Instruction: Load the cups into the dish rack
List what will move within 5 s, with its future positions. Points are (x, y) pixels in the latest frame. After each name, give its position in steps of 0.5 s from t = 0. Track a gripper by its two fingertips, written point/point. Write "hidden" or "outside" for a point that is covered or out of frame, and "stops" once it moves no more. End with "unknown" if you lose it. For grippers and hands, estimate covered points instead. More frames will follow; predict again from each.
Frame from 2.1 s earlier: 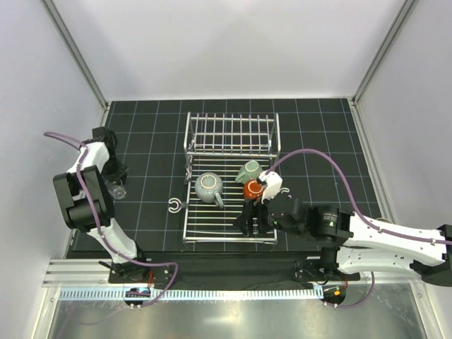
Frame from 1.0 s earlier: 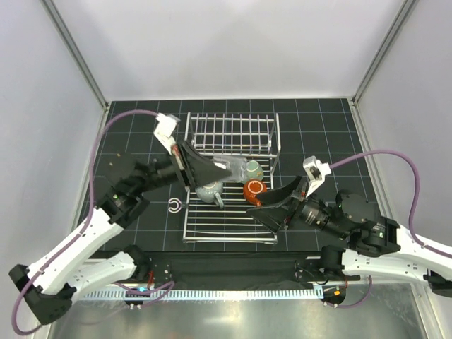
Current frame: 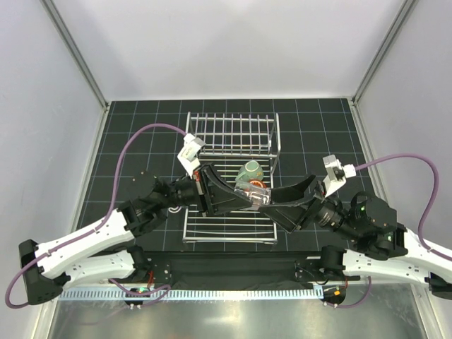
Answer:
clear glass cup: (253, 196) (252, 198) (250, 197) (249, 197) (249, 198) (247, 197) (251, 197) (243, 213) (252, 213) (255, 212) (257, 208)
robot's left gripper: (251, 201)/(250, 202) (251, 204)/(250, 205) (248, 205)/(248, 205) (248, 204)/(248, 204) (247, 204)/(247, 205) (246, 204)/(246, 205) (215, 199)/(221, 208) (173, 197)/(184, 200) (172, 202)/(185, 205) (166, 201)/(179, 205) (164, 202)/(178, 205)
robot's right gripper: (257, 205)/(261, 191) (255, 202)/(258, 193) (252, 204)/(255, 194) (250, 207)/(254, 196) (250, 207)/(255, 195) (249, 205)/(252, 196) (252, 204)/(260, 197) (246, 215)/(258, 210) (252, 214)/(265, 210) (254, 213)/(266, 209) (256, 206)/(268, 203)

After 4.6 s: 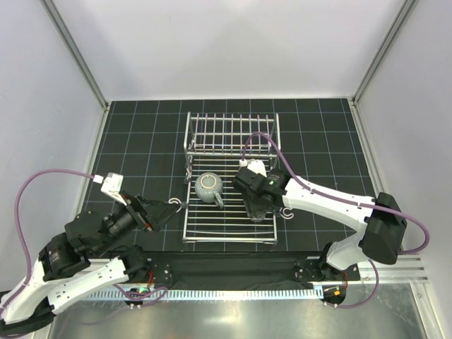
cream and brown cup: hidden hidden hidden hidden (378, 233) (378, 233) (378, 233) (378, 233) hidden hidden (342, 188)
robot's left gripper: (165, 201)/(179, 204) (164, 202)/(178, 204) (163, 201)/(177, 204) (165, 201)/(179, 204) (166, 202)/(181, 205) (171, 204)/(185, 207) (168, 205)/(182, 208) (166, 206)/(180, 210) (167, 207)/(181, 211) (169, 209)/(183, 212) (177, 210)/(191, 212)
robot's right gripper: (254, 211)/(267, 207) (255, 206)/(267, 202) (255, 206)/(267, 202) (251, 204)/(269, 199) (263, 197)/(282, 193) (314, 182)/(332, 188) (359, 193)/(374, 206) (381, 208)/(390, 225) (375, 216)/(381, 230) (374, 219)/(374, 219) (350, 182)/(350, 182)

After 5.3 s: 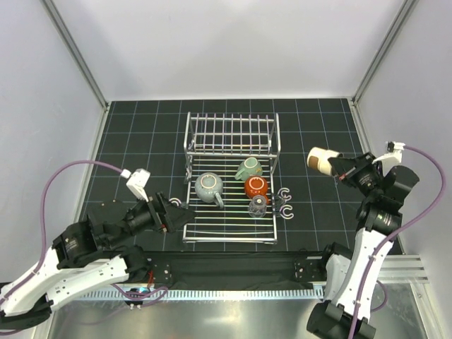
cream and brown cup: (324, 162) (302, 139) (268, 170) (237, 187) (228, 186) (229, 187) (227, 188) (224, 189) (224, 190) (220, 191) (226, 203)
robot's left gripper: (182, 210)/(196, 212) (189, 209)/(201, 211) (208, 205)/(214, 215) (204, 191)/(206, 203) (206, 190)/(209, 201) (208, 190)/(212, 200) (210, 190)/(214, 199) (212, 190)/(216, 199) (215, 192)/(219, 197) (209, 193)/(219, 196) (211, 198)/(228, 201)
robot's right gripper: (331, 159)/(331, 159) (315, 140)/(315, 140) (276, 176)/(276, 176) (250, 182)/(250, 182) (239, 183)/(239, 183) (241, 184)/(241, 184) (239, 185)/(239, 185) (235, 186)/(235, 186) (235, 186)/(235, 186) (253, 183)/(258, 180) (288, 188)/(299, 187)

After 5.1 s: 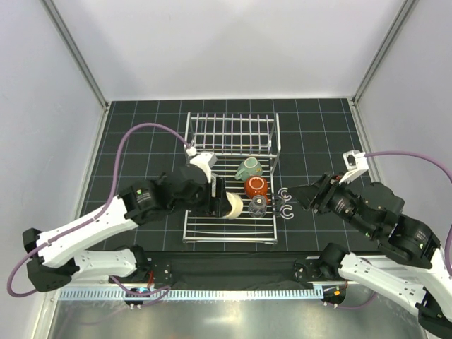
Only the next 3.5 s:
cream and brown cup: (227, 205) (227, 215) (229, 219) stops
robot's left gripper: (212, 203)/(230, 207) (213, 212)/(231, 219) (218, 215)/(236, 224) (221, 216)/(238, 225) (222, 215)/(239, 225) (221, 212)/(242, 223) (207, 204)/(228, 214) (190, 214)/(207, 221)
robot's right gripper: (289, 188)/(299, 187) (286, 192)/(297, 190) (286, 194)/(297, 193) (286, 196)/(296, 194) (285, 197)/(295, 196) (284, 198)/(294, 196) (281, 202)/(292, 201) (278, 213)/(292, 214)

